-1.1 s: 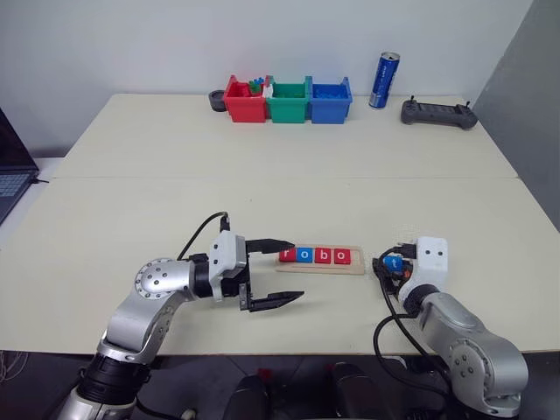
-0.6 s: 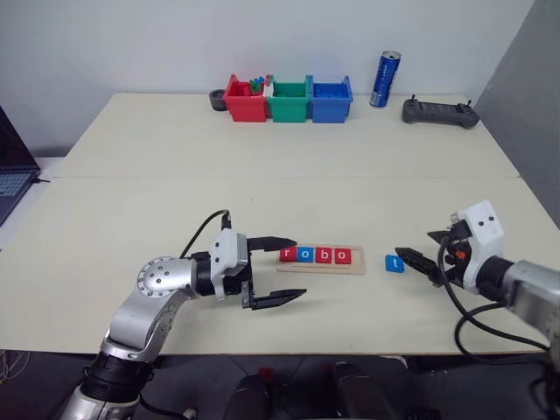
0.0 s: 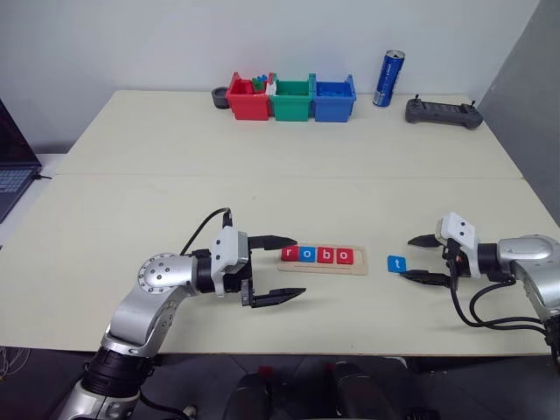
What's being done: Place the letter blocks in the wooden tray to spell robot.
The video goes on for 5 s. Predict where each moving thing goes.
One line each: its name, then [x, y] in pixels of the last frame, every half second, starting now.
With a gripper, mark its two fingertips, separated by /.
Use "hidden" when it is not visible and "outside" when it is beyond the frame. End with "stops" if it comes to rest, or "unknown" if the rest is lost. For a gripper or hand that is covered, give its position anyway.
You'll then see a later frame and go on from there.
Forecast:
blue letter t block: [396, 263] [396, 264] [396, 262] [381, 260] [367, 258] [362, 257] [358, 256] stops
left gripper: [297, 242]/[306, 290] [296, 241]/[304, 288] [297, 240]/[304, 286] [283, 244]/[293, 289] [269, 248]/[282, 292] [269, 245]/[282, 290] [269, 243]/[283, 287] [272, 240]/[285, 285] [275, 238]/[287, 283] [273, 243]/[286, 288] [273, 245]/[285, 289]
right gripper: [408, 242]/[400, 274] [396, 248]/[390, 280] [396, 254]/[394, 270] [381, 252]/[380, 269] [365, 250]/[367, 268] [360, 248]/[360, 267] [357, 243]/[359, 266] [365, 244]/[366, 261] [375, 245]/[374, 254] [369, 256]/[369, 258] [363, 255]/[363, 258]

